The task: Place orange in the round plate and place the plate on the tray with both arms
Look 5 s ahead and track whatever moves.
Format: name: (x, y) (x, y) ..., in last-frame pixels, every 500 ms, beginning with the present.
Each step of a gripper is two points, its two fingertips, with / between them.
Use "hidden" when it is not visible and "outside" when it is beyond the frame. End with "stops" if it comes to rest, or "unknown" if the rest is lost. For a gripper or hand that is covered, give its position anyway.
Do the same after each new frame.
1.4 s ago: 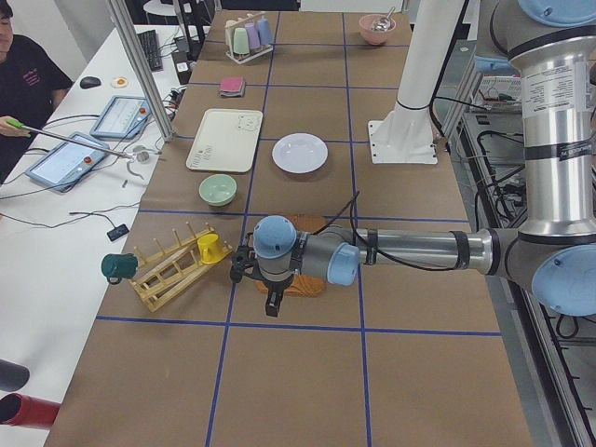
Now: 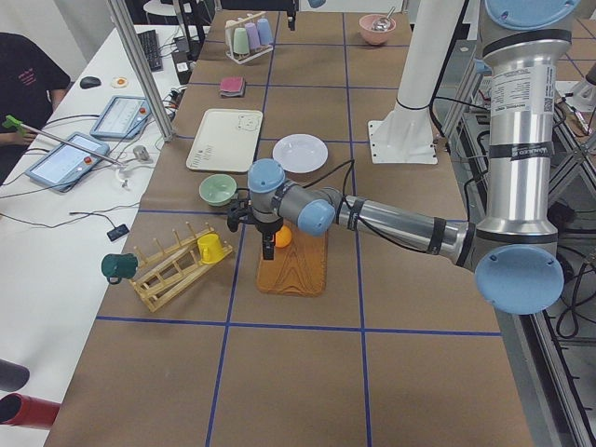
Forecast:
orange: (280, 237) (280, 237) (280, 237) (280, 237) (279, 230) (277, 213) (276, 192) (298, 161) stops
robot's left gripper: (269, 258)/(271, 232) (275, 244)/(275, 219) (277, 244)/(276, 221) (277, 245)/(275, 223) (281, 244)/(280, 222) (277, 219)/(275, 202) (287, 182)/(283, 167) (303, 165)/(299, 151) (305, 163)/(300, 147) (304, 161)/(298, 144) (300, 161)/(295, 143)
robot's right gripper: (292, 26)/(293, 29) (294, 60)/(298, 66) (300, 69)/(303, 76) (301, 71)/(305, 78) (301, 72)/(305, 79) (301, 81)/(304, 90) (300, 96)/(301, 106) (301, 107)/(302, 117) (304, 115)/(305, 123) (307, 122)/(309, 129) (307, 129)/(309, 135)

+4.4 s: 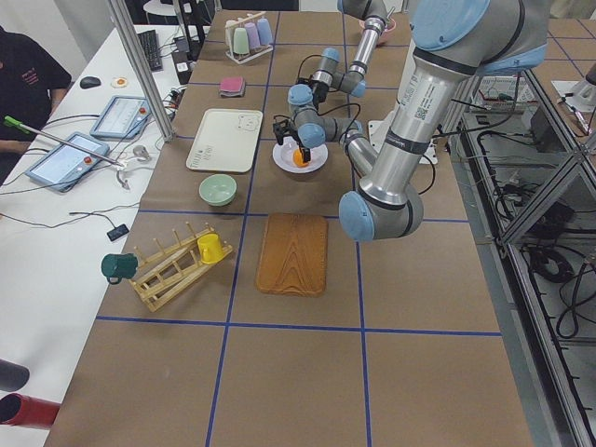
orange: (302, 157) (302, 158) (301, 159) (300, 162) hidden hidden hidden (216, 129) (221, 139) stops
white round plate: (300, 153) (300, 153) (299, 155) (298, 159) (287, 149) (275, 137) (251, 128) (225, 124) (229, 137) stops
robot's left gripper: (304, 162)/(299, 144) (301, 161)/(295, 143) (299, 161)/(294, 143) (296, 162)/(291, 144) (283, 165)/(281, 144) (272, 177)/(273, 155) (261, 204)/(266, 180) (258, 212)/(264, 188) (258, 212)/(264, 189) (258, 212)/(263, 189) (256, 218)/(263, 195)
robot's right gripper: (307, 121)/(309, 128) (307, 128)/(309, 134) (306, 132)/(308, 138) (305, 134)/(307, 139) (305, 135)/(305, 135) (295, 127)/(295, 127) (252, 107)/(252, 108) (241, 113)/(241, 114) (248, 124)/(249, 125) (258, 121)/(265, 123) (267, 85)/(271, 84)

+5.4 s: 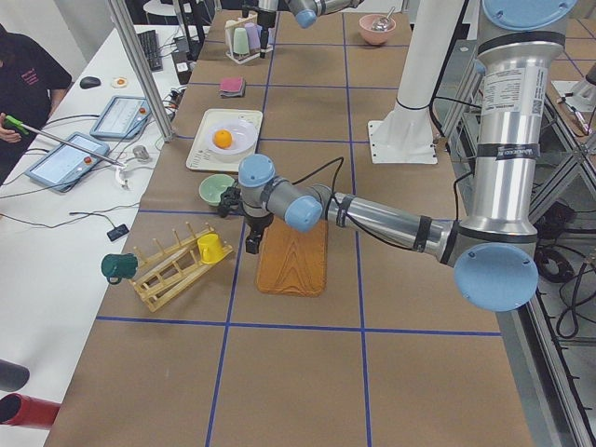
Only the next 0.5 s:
robot's left gripper: (256, 257)/(267, 233) (260, 293)/(271, 265)
robot's right gripper: (263, 54)/(262, 48) (271, 25)/(270, 18)

